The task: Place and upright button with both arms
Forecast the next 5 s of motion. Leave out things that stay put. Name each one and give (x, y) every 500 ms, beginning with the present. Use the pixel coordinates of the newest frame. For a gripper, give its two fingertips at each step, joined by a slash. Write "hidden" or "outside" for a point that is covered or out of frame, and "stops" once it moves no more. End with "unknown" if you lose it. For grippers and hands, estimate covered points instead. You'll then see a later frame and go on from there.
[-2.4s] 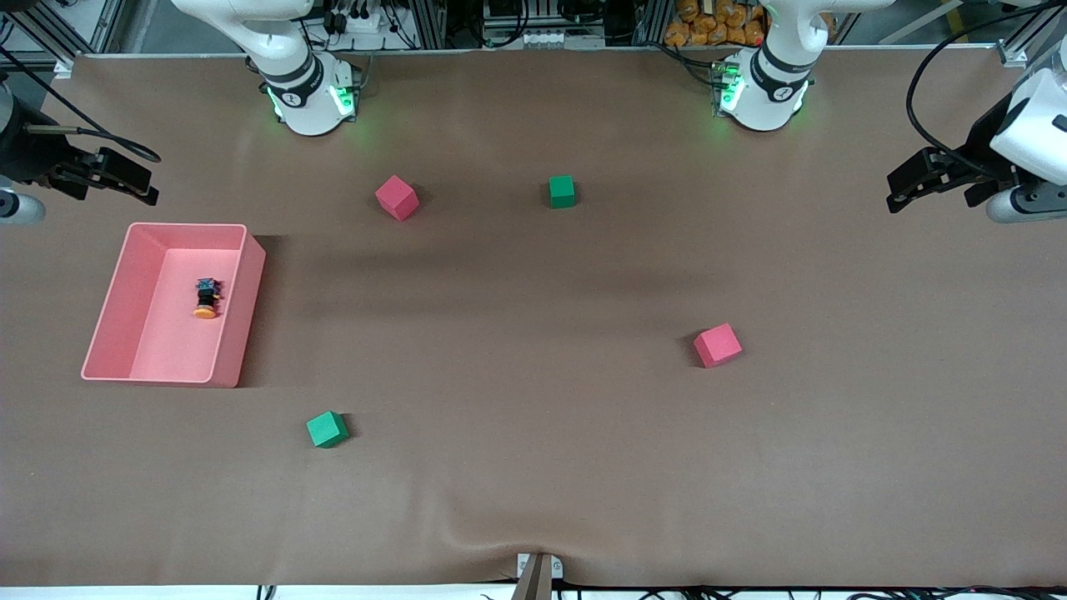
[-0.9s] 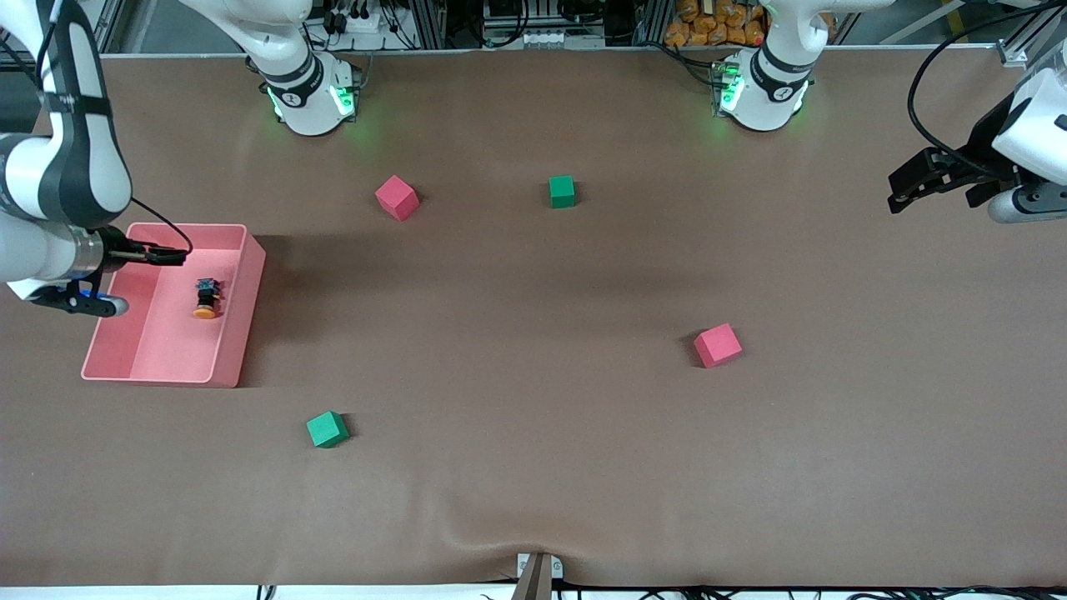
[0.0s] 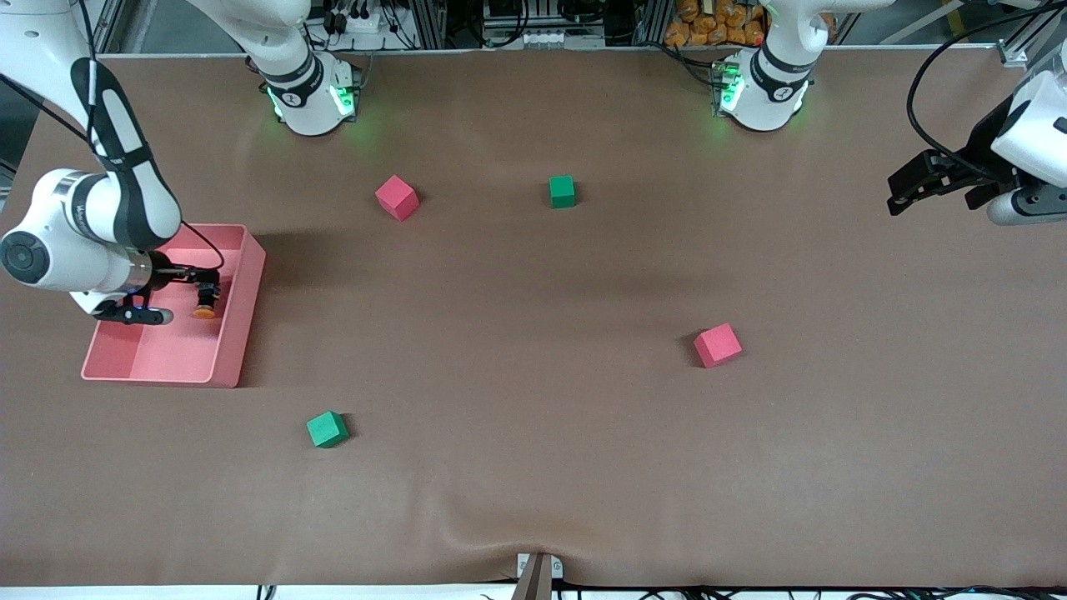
black push button with orange cap: (207, 298) (207, 298) (207, 298) (207, 298) (207, 298) (207, 298) (205, 298) (202, 299) (179, 309) (144, 321) (195, 341)
robot's right gripper: (173, 272)/(214, 276) (174, 277)/(216, 278) (164, 278)/(206, 276) (166, 287)/(208, 284) (173, 287)/(214, 283) (180, 286)/(220, 282) (183, 285)/(221, 282) (196, 286)/(214, 284) (175, 295)/(194, 293) (129, 309)/(152, 307) (182, 331)/(206, 324)

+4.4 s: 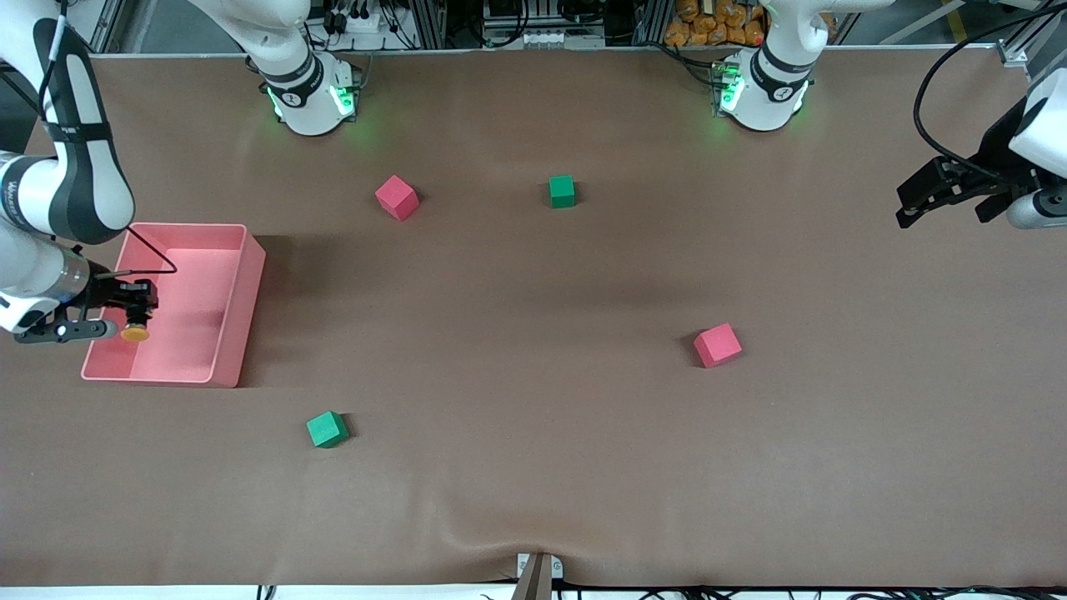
black push button with orange cap: (137, 317) (169, 336) (305, 363) (471, 354) (524, 330) stops
robot's left gripper: (903, 222)/(977, 216) (902, 223)/(976, 217) (892, 247)/(963, 242) (884, 256)/(954, 251) (885, 261)/(955, 256) (882, 261)/(952, 256) (869, 262)/(939, 258) (872, 263)/(942, 259) (873, 263)/(943, 259) (811, 275)/(876, 275) (704, 291)/(762, 289)
robot's right gripper: (132, 304)/(154, 301) (158, 325)/(182, 319) (289, 354)/(311, 347) (456, 340)/(476, 337) (509, 317)/(529, 315) (513, 310)/(532, 309) (498, 315)/(541, 313) (449, 330)/(498, 330) (343, 352)/(396, 352) (257, 340)/(312, 336) (136, 294)/(199, 291)

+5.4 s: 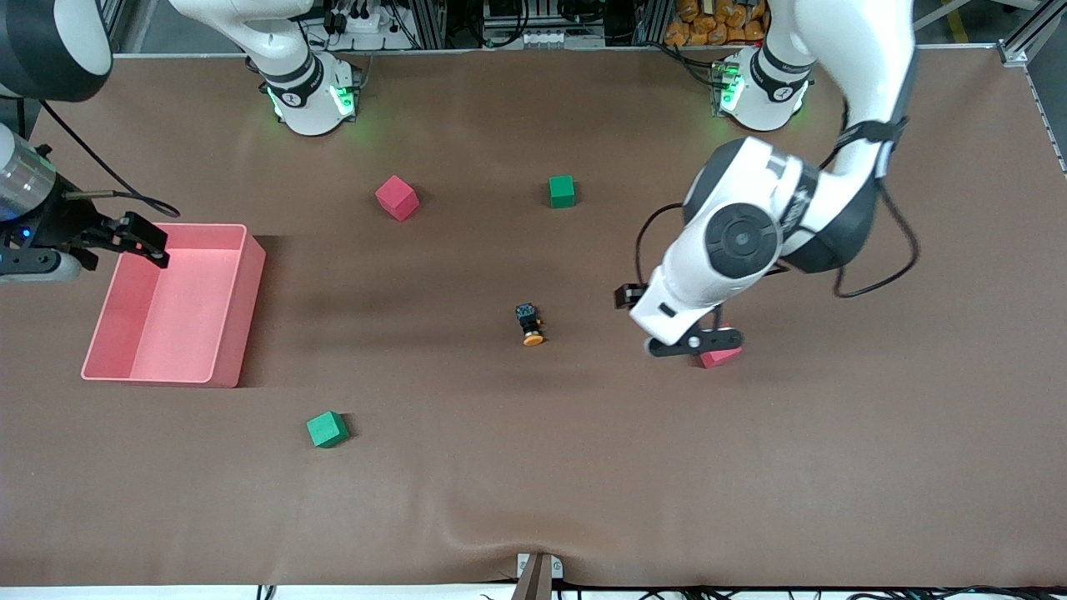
robot's left gripper: (628, 305)/(682, 299) (580, 304)/(628, 295) (553, 308)/(600, 296) (544, 311)/(590, 300) (527, 312)/(571, 303) (512, 317)/(552, 310) (515, 320)/(551, 313) (514, 322)/(547, 316) (514, 321)/(542, 316) (519, 321)/(536, 318) (518, 327)/(534, 324)
robot's right gripper: (98, 264)/(163, 262) (88, 244)/(155, 242) (58, 215)/(130, 214) (54, 211)/(126, 210) (88, 208)/(155, 205) (74, 200)/(141, 199) (62, 194)/(129, 193) (37, 191)/(103, 194) stops

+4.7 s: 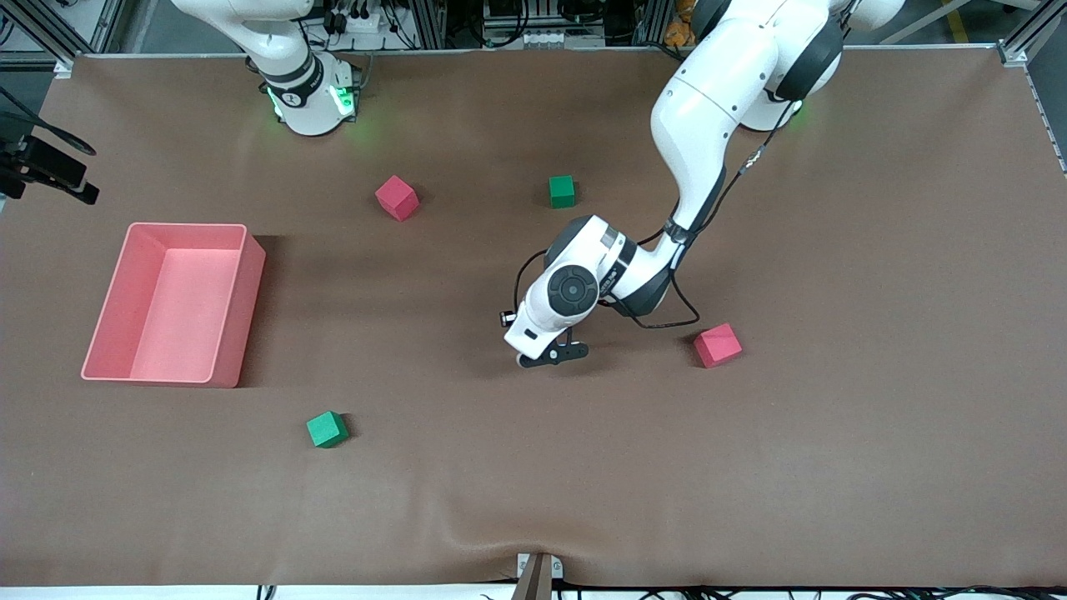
black push button with orange cap: hidden hidden hidden (510, 354) (495, 351) (484, 350) (480, 339) (480, 334) stops
robot's left gripper: (519, 322)/(535, 319) (521, 333)/(538, 330) (521, 348)/(538, 344) (489, 338)/(508, 335) (485, 349)/(504, 344) (473, 345)/(492, 341) (465, 335)/(484, 332) (473, 335)/(491, 333) (464, 315)/(490, 313) (441, 300)/(484, 293) (432, 258)/(481, 242)

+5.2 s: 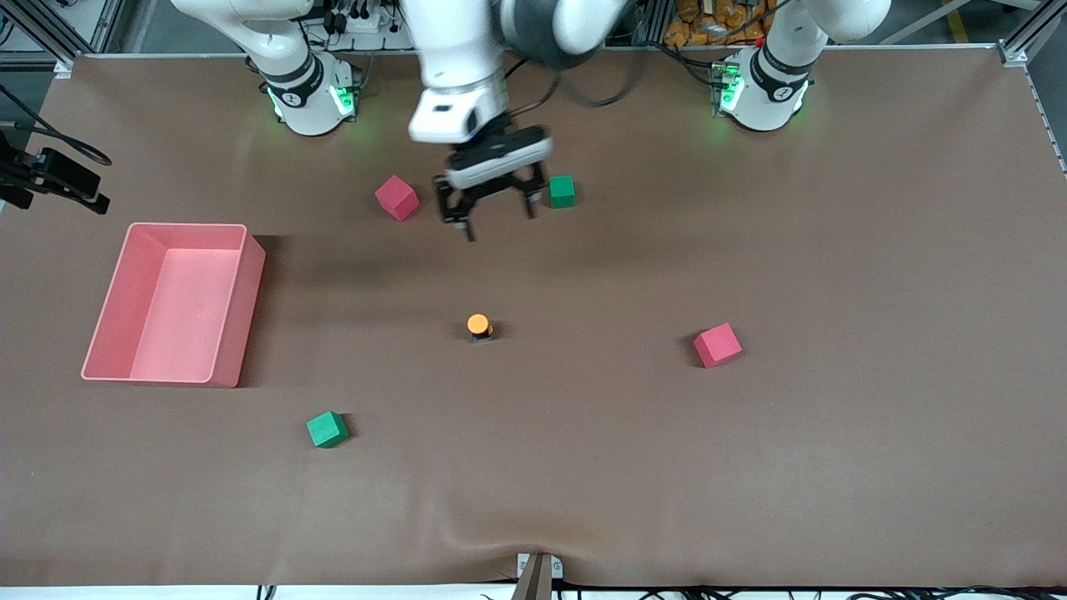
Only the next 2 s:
robot's left gripper: (472, 240)/(526, 219) (662, 262)/(724, 232) (842, 282)/(907, 253) (903, 246)/(973, 230) (888, 226)/(957, 218)

